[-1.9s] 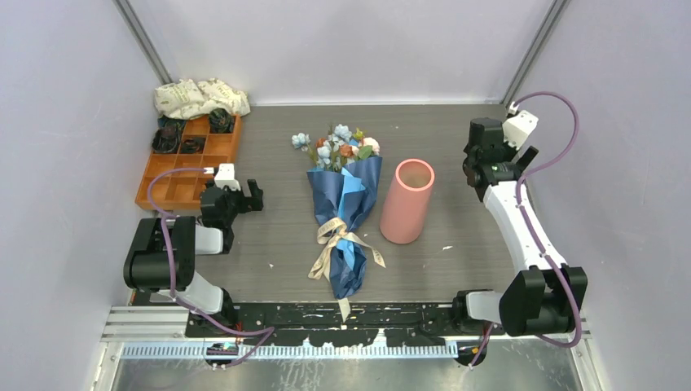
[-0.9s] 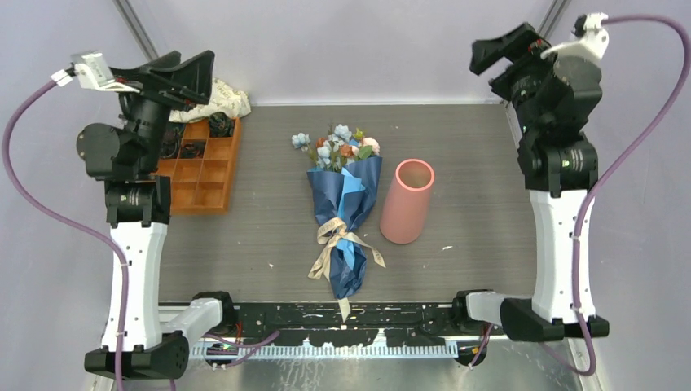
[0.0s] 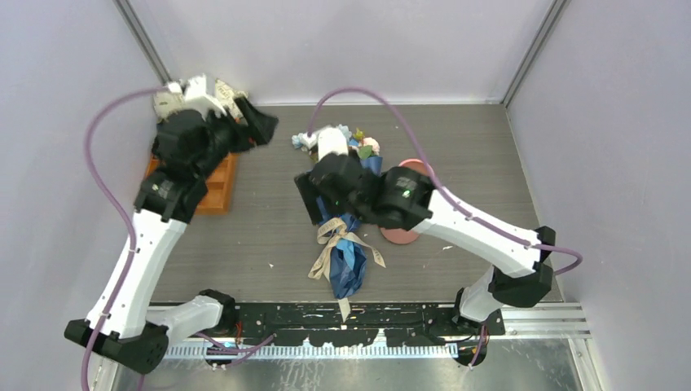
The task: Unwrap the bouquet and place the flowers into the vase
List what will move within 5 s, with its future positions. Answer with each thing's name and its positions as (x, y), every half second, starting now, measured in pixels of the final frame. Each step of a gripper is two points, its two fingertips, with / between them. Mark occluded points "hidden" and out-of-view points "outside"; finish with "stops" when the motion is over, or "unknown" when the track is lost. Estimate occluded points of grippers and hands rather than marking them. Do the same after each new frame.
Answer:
bunch of artificial flowers: (339, 162) (339, 162) (339, 162) (342, 160) (342, 160) (341, 157) (340, 158) (342, 158) (343, 157) (343, 156) (318, 156)
blue wrapping paper: (344, 216) (344, 216) (344, 216) (350, 216) (351, 216) (348, 211) (350, 212) (352, 210) (355, 208) (355, 205) (331, 203)
beige ribbon: (340, 245) (340, 245) (340, 245) (337, 248) (337, 248) (334, 245) (331, 248) (336, 245) (348, 236) (371, 222) (360, 216)
robot's left gripper: (247, 123)/(275, 116) (269, 180)/(292, 173) (282, 174)/(302, 169) (282, 175)/(303, 169) (284, 176)/(303, 170) (323, 176)/(336, 175) (346, 200)/(355, 198) (348, 204)/(356, 201) (350, 202)/(357, 199) (351, 198)/(359, 196) (328, 198)/(336, 194)
robot's right gripper: (312, 201)/(344, 185) (354, 247)/(374, 239) (365, 254)/(383, 248) (368, 253)/(384, 249) (368, 251)/(370, 250) (366, 235)/(366, 235) (363, 239)/(363, 239) (362, 228)/(362, 228) (408, 195)/(408, 195) (463, 170)/(463, 170) (453, 163)/(453, 163)

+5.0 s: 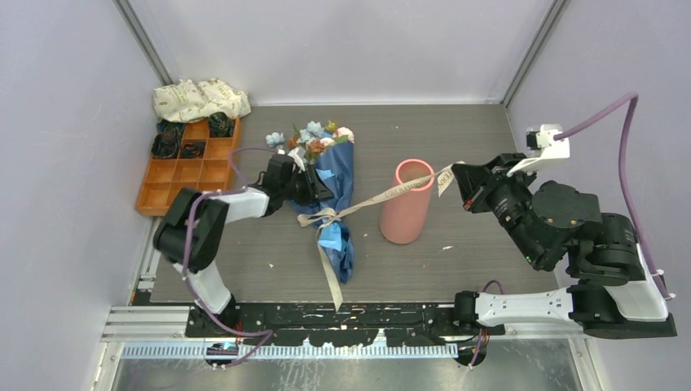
bunch of artificial flowers: (315, 156) (311, 157) (311, 158) (311, 158) (311, 158) (311, 158) (311, 158) (307, 158) stops
blue wrapping paper: (329, 203) (323, 205) (322, 205) (322, 205) (322, 205) (322, 205) (322, 205) (305, 208) (284, 211) stops
beige ribbon: (358, 216) (351, 226) (351, 229) (352, 231) (351, 232) (349, 233) (340, 217) (306, 219) (276, 230) (281, 239) (284, 236)
robot's left gripper: (324, 198)/(333, 194) (290, 202)/(307, 201) (292, 259)/(305, 259) (298, 253)/(313, 253) (300, 246)/(314, 247) (310, 236)/(311, 236) (298, 209)/(298, 209) (237, 172)/(238, 171) (184, 190)/(187, 188) (206, 202)/(242, 200) (217, 214)/(248, 212)
robot's right gripper: (451, 164)/(451, 164) (425, 177)/(426, 176) (421, 182)/(423, 181) (426, 184)/(429, 183) (420, 187)/(423, 187) (413, 190)/(415, 190) (410, 191)/(412, 191) (405, 193)/(408, 193) (359, 174)/(368, 171) (298, 208)/(314, 201) (279, 231)/(292, 225)

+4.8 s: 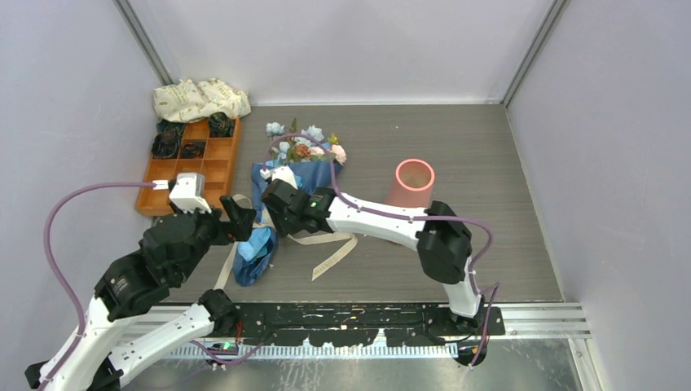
bunch of artificial flowers: (301, 158) (303, 151) (306, 144) (306, 143) (306, 142) (306, 142) (306, 138) (307, 138) (309, 137) stops
blue wrapping paper: (281, 212) (287, 203) (292, 195) (293, 194) (293, 192) (293, 192) (293, 187) (297, 186) (302, 186) (307, 186) (309, 185)
beige ribbon: (281, 239) (290, 232) (299, 225) (299, 225) (299, 225) (299, 225) (298, 225) (301, 225) (305, 225) (308, 225) (311, 226)
robot's left gripper: (224, 209)/(255, 208) (206, 215)/(236, 210) (240, 222)/(270, 220) (245, 229)/(274, 224) (238, 228)/(267, 220) (238, 228)/(268, 220) (237, 229)/(267, 221) (239, 229)/(269, 221) (257, 230)/(280, 224) (281, 230)/(294, 224) (301, 231)/(308, 227)
robot's right gripper: (282, 227)/(296, 220) (286, 224)/(299, 221) (322, 202)/(335, 201) (306, 195)/(314, 194) (293, 215)/(301, 214) (286, 207)/(295, 206) (287, 205)/(294, 204) (284, 200)/(287, 200) (298, 199)/(298, 199) (309, 204)/(309, 204) (310, 205)/(310, 205)

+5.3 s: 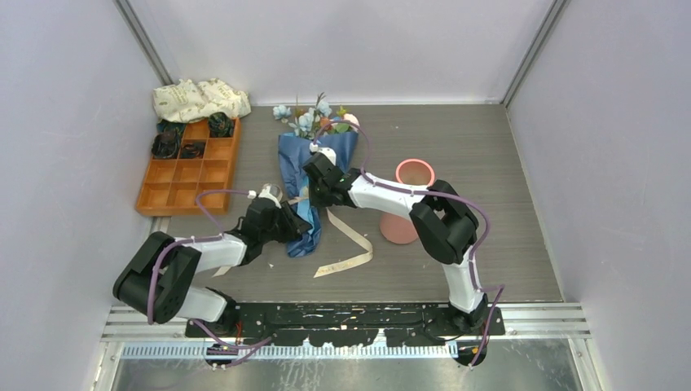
bunch of artificial flowers: (315, 135) (346, 133) stops
blue wrapping paper: (311, 185) (331, 179) stops
robot's right gripper: (313, 202)/(313, 202) (325, 196)/(326, 196) (320, 190)/(323, 190) (317, 200)/(321, 199) (330, 187)/(335, 187) (323, 191)/(329, 190) (323, 197)/(323, 197) (326, 179)/(326, 179) (324, 174)/(328, 173) (324, 203)/(331, 201) (328, 197)/(334, 195)

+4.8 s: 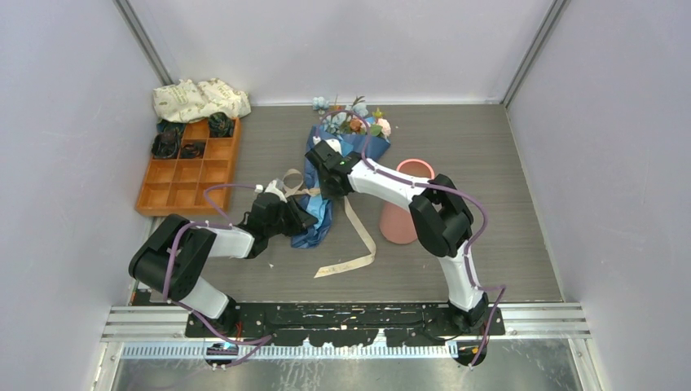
blue wrapping paper: (331, 179) (331, 178) (330, 176) (329, 176) (329, 176) (329, 177) (327, 181) (325, 184) (320, 187) (317, 188) (315, 188)
beige ribbon: (325, 221) (325, 221) (326, 220) (324, 206) (328, 174) (355, 145) (383, 162) (411, 178) (430, 189) stops
robot's left gripper: (310, 222)/(315, 220) (310, 222)/(315, 220) (311, 222)/(316, 220) (312, 222)/(316, 219) (312, 222)/(316, 219) (312, 222)/(316, 219) (303, 231)/(309, 229) (290, 230)/(297, 228) (270, 203)/(281, 200) (260, 201)/(270, 198) (303, 184)/(310, 183)
robot's right gripper: (328, 196)/(335, 195) (325, 195)/(330, 194) (328, 192)/(328, 192) (331, 161)/(331, 161) (349, 117)/(349, 117) (422, 66)/(422, 66) (471, 77)/(472, 77) (501, 103)/(509, 108) (473, 101)/(490, 111) (388, 110)/(406, 114) (354, 134)/(371, 135)

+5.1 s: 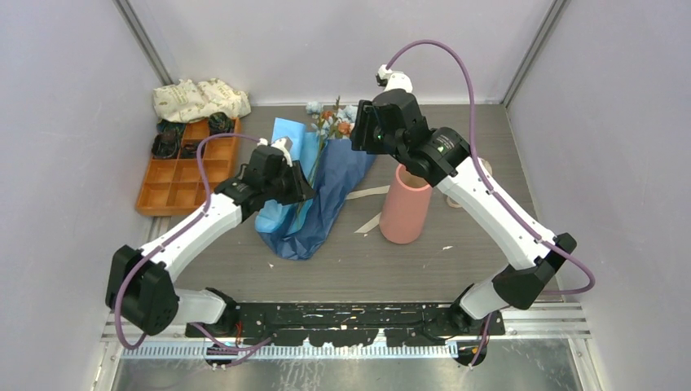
blue wrapping paper: (314, 188) (307, 189) (297, 194) (300, 193) (304, 192) (308, 190) (312, 192) (314, 194) (316, 196) (314, 188) (306, 172)
robot's left gripper: (307, 195)/(315, 193) (293, 197)/(300, 195) (281, 223)/(288, 221) (299, 222)/(305, 219) (302, 221)/(308, 219) (301, 222)/(306, 220) (302, 220)/(308, 218) (334, 185)/(340, 184) (372, 215)/(377, 214) (370, 221)/(375, 220) (338, 207)/(342, 205)
robot's right gripper: (353, 135)/(370, 135) (337, 143)/(355, 142) (310, 164)/(327, 162) (298, 176)/(320, 173) (307, 188)/(318, 186) (328, 177)/(328, 177) (373, 159)/(373, 159) (382, 170)/(382, 170) (379, 167)/(392, 165) (398, 153)/(416, 154) (395, 161)/(413, 161)

